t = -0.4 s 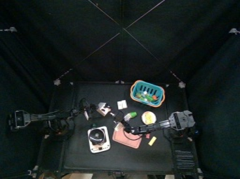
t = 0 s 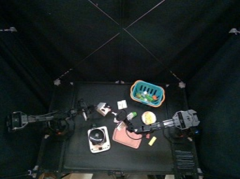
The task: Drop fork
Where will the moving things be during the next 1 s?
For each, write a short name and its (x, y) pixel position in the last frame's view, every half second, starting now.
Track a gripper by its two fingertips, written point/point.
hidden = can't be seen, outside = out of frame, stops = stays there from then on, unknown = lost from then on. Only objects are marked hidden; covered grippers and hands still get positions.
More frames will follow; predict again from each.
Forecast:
small white fork: (114, 114) (116, 107) (112, 107)
right gripper: (115, 115)/(116, 114) (116, 108)/(118, 107) (112, 109)/(114, 107)

